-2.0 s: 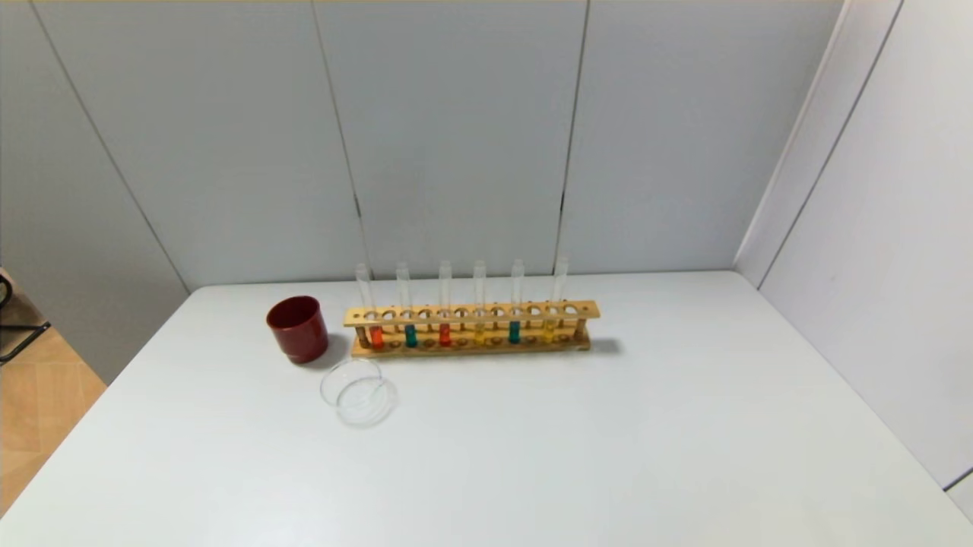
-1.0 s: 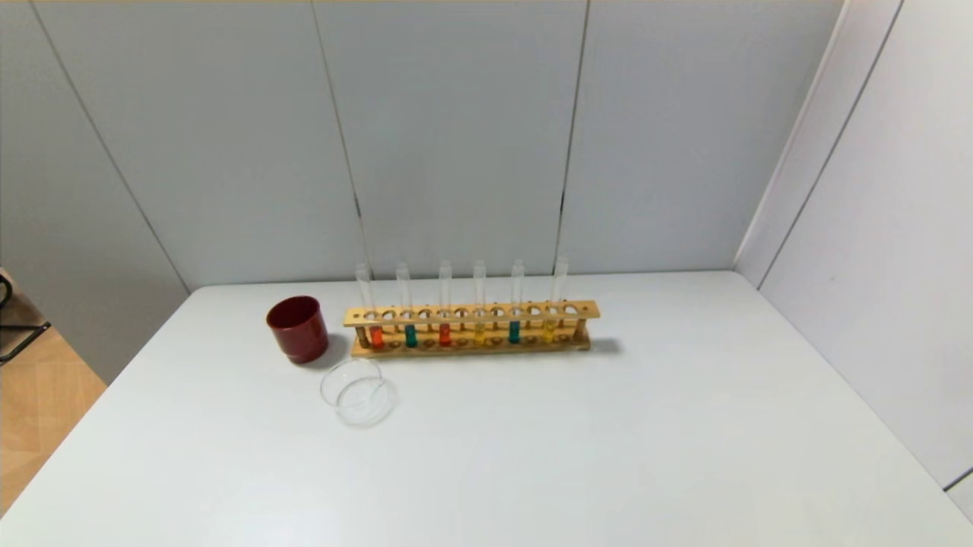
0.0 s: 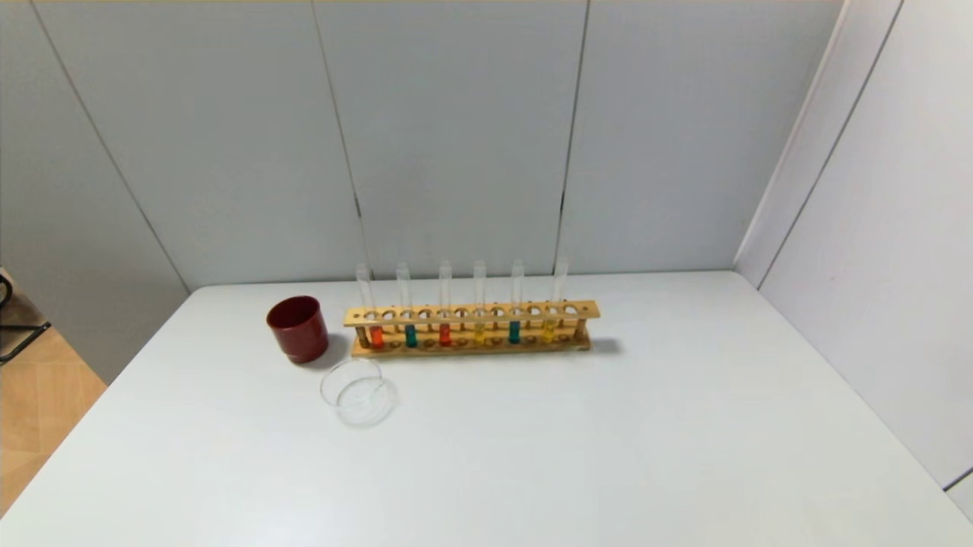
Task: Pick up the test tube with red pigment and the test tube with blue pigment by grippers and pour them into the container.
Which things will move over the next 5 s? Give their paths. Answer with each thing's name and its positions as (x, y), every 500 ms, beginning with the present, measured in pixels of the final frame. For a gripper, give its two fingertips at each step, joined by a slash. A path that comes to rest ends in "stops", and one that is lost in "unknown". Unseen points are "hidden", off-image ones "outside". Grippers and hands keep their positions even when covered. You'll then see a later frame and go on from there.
robot's left gripper: outside outside outside/(58, 127) (170, 141)/(241, 158) (244, 199)/(287, 222) (286, 235)/(322, 265) (327, 264)/(359, 297) (343, 273)/(373, 303) (353, 276)/(383, 305) (357, 272)/(387, 299) (366, 272)/(390, 292)

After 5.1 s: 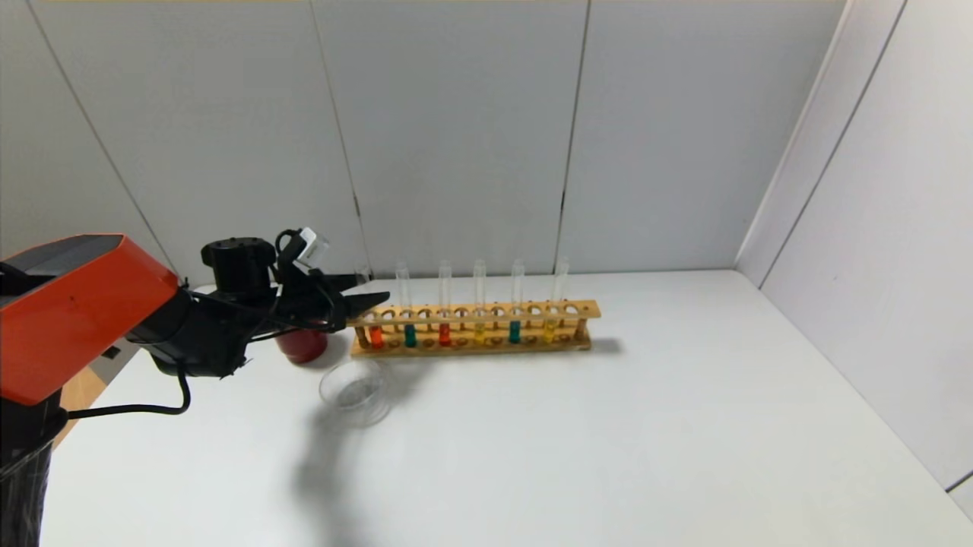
test tube with red pigment: (369, 305) (365, 294) (340, 290) (286, 296) (232, 303) (213, 324) (220, 354) (249, 351) (260, 349) (267, 349) (273, 348)
robot's left gripper: (369, 275)/(387, 290) (375, 279)/(380, 283) (362, 238)/(367, 242) (318, 175)/(325, 179) (237, 243)/(245, 250) (230, 308)/(237, 318) (250, 334)/(255, 344) (281, 328)/(284, 339) (301, 327)/(303, 338) (304, 319)/(305, 330) (295, 320)/(295, 331)

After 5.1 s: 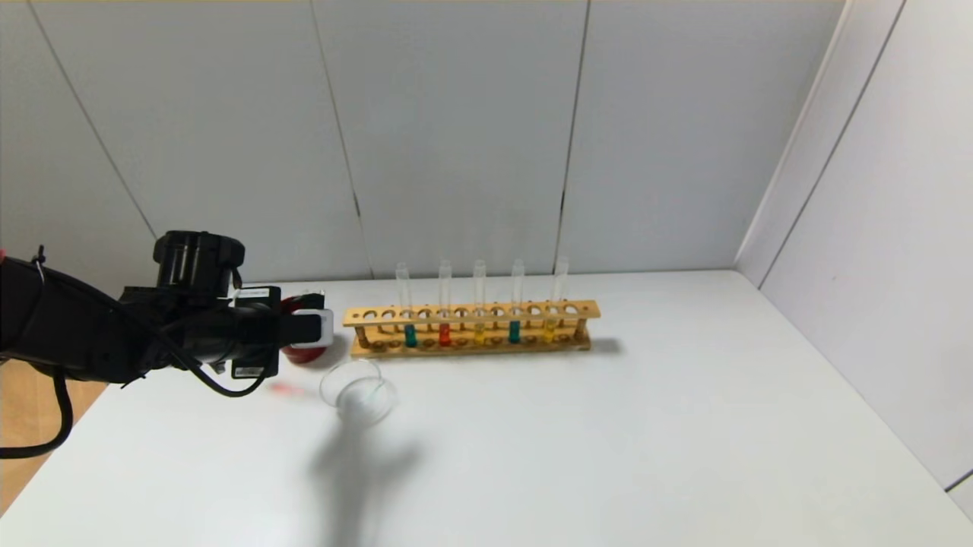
test tube with red pigment: (274, 348) (276, 349) (279, 350) (281, 351) (283, 351) (284, 351) (285, 351) (287, 349) (291, 345) stops
robot's left gripper: (295, 320)/(296, 331) (295, 326)/(294, 337) (295, 331)/(294, 341) (298, 336)/(297, 347) (299, 340)/(297, 351) (299, 342)/(296, 352) (294, 342)/(291, 353) (299, 342)/(296, 352) (310, 340)/(307, 350) stops

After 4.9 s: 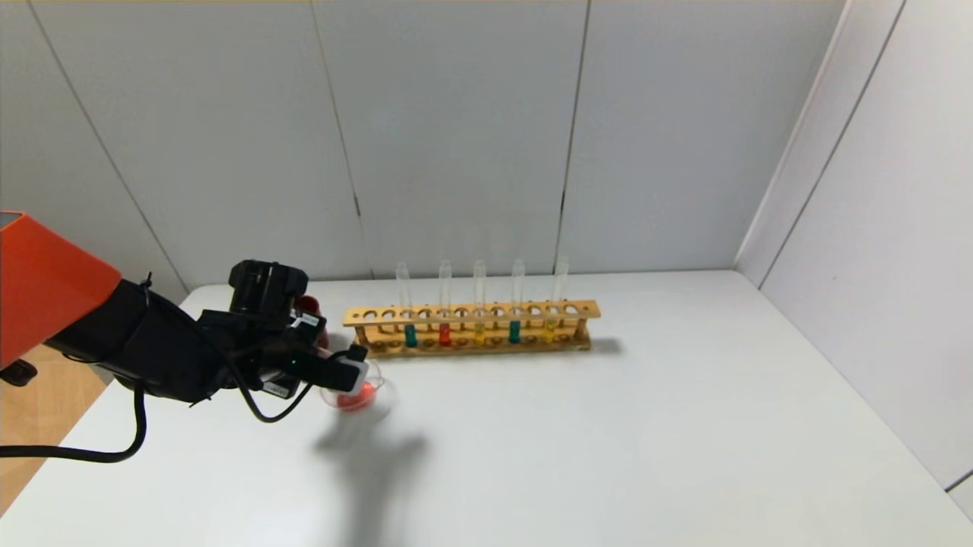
test tube with red pigment: (293, 342) (295, 340) (296, 338) (297, 335) (297, 330) (298, 326) (299, 321) (299, 317) (299, 312) (299, 308) (294, 321)
robot's left gripper: (316, 340)/(312, 349) (317, 339)/(313, 349) (313, 337)/(308, 346) (316, 336)/(310, 345) (313, 332)/(306, 341) (316, 330)/(309, 339) (315, 329)/(308, 337) (318, 323)/(310, 331) (314, 322)/(305, 330) (315, 316)/(305, 323) (319, 312)/(311, 321)

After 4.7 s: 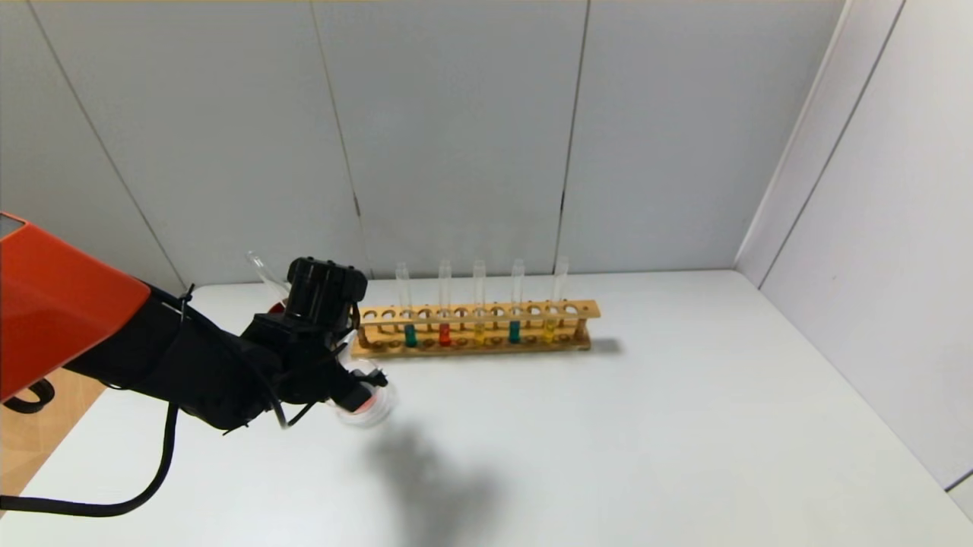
test tube with red pigment: (299, 307) (292, 328) (284, 348) (294, 330) (307, 294) (289, 258) (284, 251) (288, 261) (293, 275) (297, 287) (301, 298)
robot's left gripper: (315, 316)/(306, 323) (316, 311)/(310, 320) (271, 335)/(272, 347) (304, 326)/(314, 333) (316, 261)/(328, 264) (292, 225)/(304, 227) (278, 220)/(290, 221) (289, 235)/(299, 236) (295, 249)/(305, 250) (300, 262)/(310, 263) (292, 268)/(318, 271)

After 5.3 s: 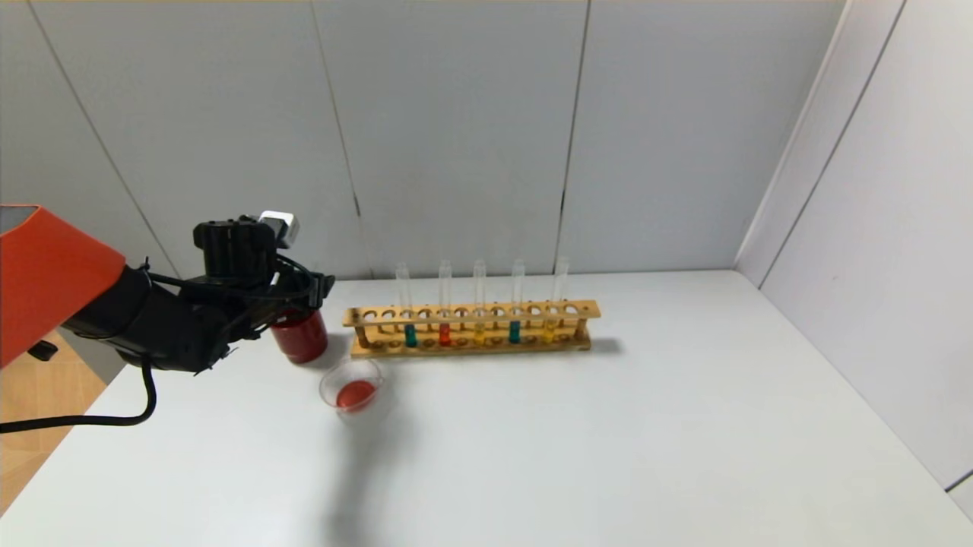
robot's left gripper: (281, 267)/(329, 272) (260, 225)/(326, 230) (218, 170)/(292, 178) (180, 157)/(237, 174) (240, 216)/(265, 247) (307, 258)/(327, 298) (352, 280)/(372, 315) (379, 288)/(404, 319) (388, 284)/(415, 312) (397, 276)/(425, 302) (399, 274)/(428, 299)

